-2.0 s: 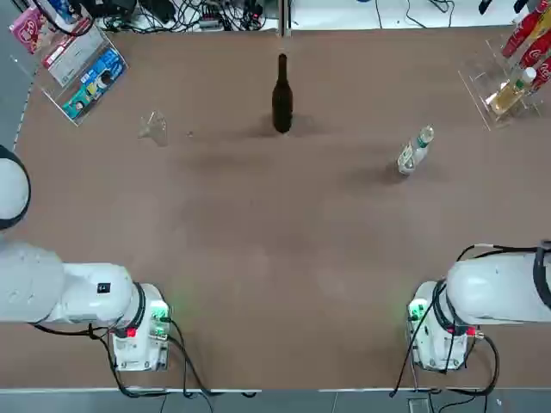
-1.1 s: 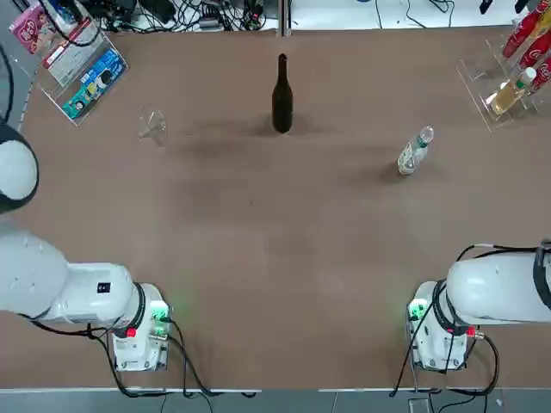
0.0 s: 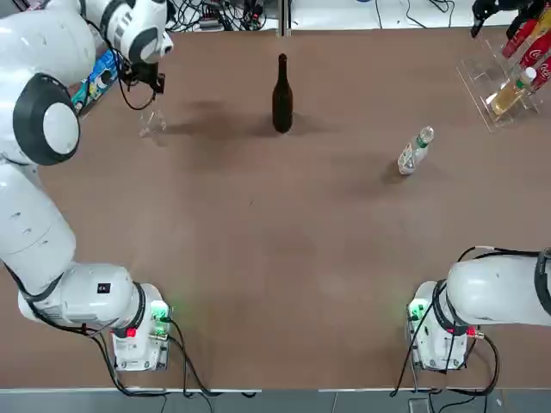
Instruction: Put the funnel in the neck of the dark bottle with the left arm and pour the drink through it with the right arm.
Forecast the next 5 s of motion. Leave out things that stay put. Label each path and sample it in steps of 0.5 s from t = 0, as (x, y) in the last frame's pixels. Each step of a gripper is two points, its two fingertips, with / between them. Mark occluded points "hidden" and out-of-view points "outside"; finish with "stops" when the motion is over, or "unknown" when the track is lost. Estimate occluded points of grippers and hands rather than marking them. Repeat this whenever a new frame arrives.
clear funnel: (154, 128) (154, 128) (157, 123) (167, 97) (190, 50) (225, 22) (259, 22) (265, 25) (271, 29) (277, 33) (279, 34)
left gripper: (162, 93)/(150, 88) (159, 118)/(150, 119) (161, 110)/(152, 111) (167, 82)/(160, 84) (182, 33)/(176, 38) (215, 7)/(209, 14) (247, 8)/(242, 16) (253, 11)/(248, 22) (260, 14)/(255, 27) (266, 17)/(261, 33) (268, 19)/(263, 36)
right gripper: (474, 36)/(509, 37) (471, 66)/(504, 65) (482, 83)/(500, 78) (482, 96)/(490, 98) (470, 103)/(470, 124) (449, 127)/(452, 151) (431, 139)/(435, 165) (428, 138)/(430, 166) (426, 138)/(425, 167) (423, 138)/(420, 169) (415, 139)/(416, 169)

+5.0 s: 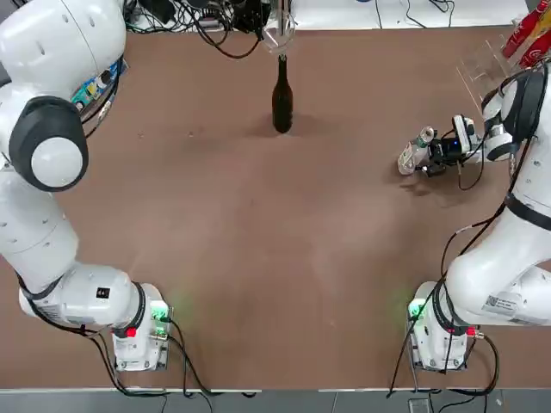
clear plastic drink bottle: (415, 151) (415, 151) (415, 151) (415, 150) (419, 142) (425, 114) (425, 87) (418, 65) (403, 52) (388, 38) (375, 34)
left gripper: (268, 19)/(263, 36) (270, 15)/(263, 37) (269, 12)/(256, 31) (229, 50)/(206, 47) (225, 60)/(211, 54) (242, 59)/(234, 53) (261, 46)/(253, 60) (275, 39)/(267, 65) (281, 40)/(270, 67) (287, 40)/(274, 69) (289, 45)/(278, 70)
right gripper: (415, 139)/(416, 169) (406, 142)/(411, 168) (405, 143)/(410, 165) (410, 142)/(410, 160) (414, 135)/(414, 152) (420, 109)/(418, 126) (419, 81)/(417, 99) (412, 58)/(410, 76) (396, 44)/(393, 58) (380, 30)/(377, 40) (366, 25)/(362, 33)

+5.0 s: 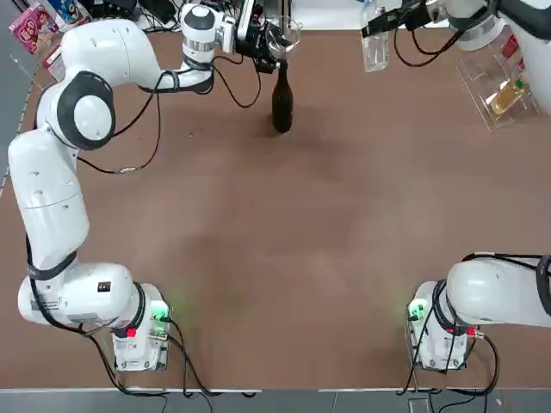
clear plastic drink bottle: (375, 34) (354, 41) (333, 47) (319, 48) (306, 50) (298, 56) (290, 63) (284, 69) (282, 72) (279, 74) (276, 72)
left gripper: (289, 45)/(278, 70) (289, 49)/(277, 67) (289, 57)/(283, 66) stops
right gripper: (366, 25)/(362, 33) (343, 34)/(341, 42) (321, 37)/(320, 46) (307, 34)/(307, 43) (294, 32)/(295, 40) (288, 36)/(289, 45) (281, 41)/(282, 50) (276, 45)/(277, 54) (274, 47)/(278, 57) (272, 48)/(285, 61) (270, 47)/(288, 66)

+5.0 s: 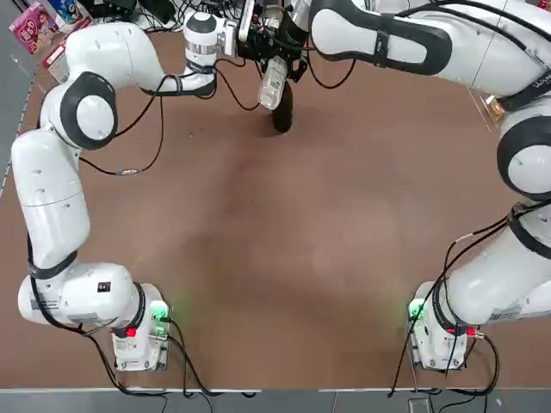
clear plastic drink bottle: (276, 72) (275, 72) (275, 72) (275, 70) (287, 64) (311, 48) (348, 24) (392, 5) (435, 7) (454, 25) (454, 58)
left gripper: (289, 57)/(285, 66) (289, 57)/(285, 66) (289, 57)/(285, 66) (289, 57)/(285, 66) (289, 57)/(285, 66) (291, 57)/(286, 66) (292, 44)/(285, 69) (282, 36)/(275, 67) (236, 49)/(223, 55) (204, 46)/(189, 42) outside
right gripper: (270, 47)/(288, 66) (270, 47)/(288, 66) (269, 47)/(288, 66) (269, 46)/(288, 65) (278, 42)/(297, 58) (298, 32)/(316, 41) (331, 15)/(347, 16) outside (433, 3)/(430, 11) (445, 22)/(444, 35) (447, 50)/(446, 73)

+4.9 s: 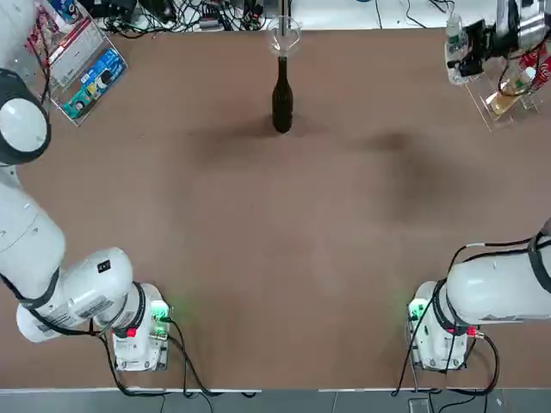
clear plastic drink bottle: (456, 50) (443, 92) (434, 111) (425, 131) (418, 146) (411, 151) (411, 153) stops
right gripper: (449, 40)/(449, 65) (437, 88)/(434, 106) (429, 106)/(426, 124) (421, 125)/(419, 142) (413, 139)/(412, 157) (407, 144)/(405, 160) (407, 145)/(405, 163) (405, 145)/(405, 164) (403, 145)/(405, 166) (403, 145)/(408, 170) (412, 144)/(415, 170)

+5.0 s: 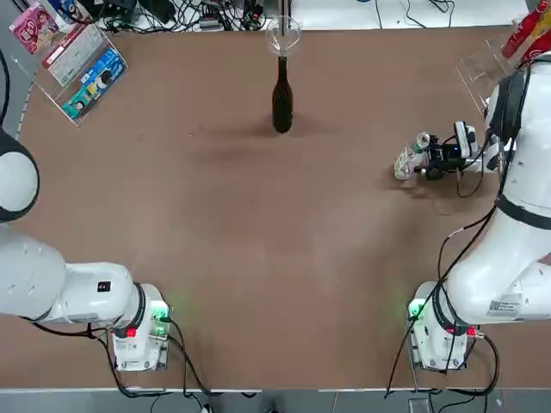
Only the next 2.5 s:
right gripper: (412, 144)/(415, 170) (426, 137)/(430, 161) (441, 130)/(445, 153) (457, 111)/(462, 129) (474, 73)/(481, 83) (487, 43)/(497, 46)

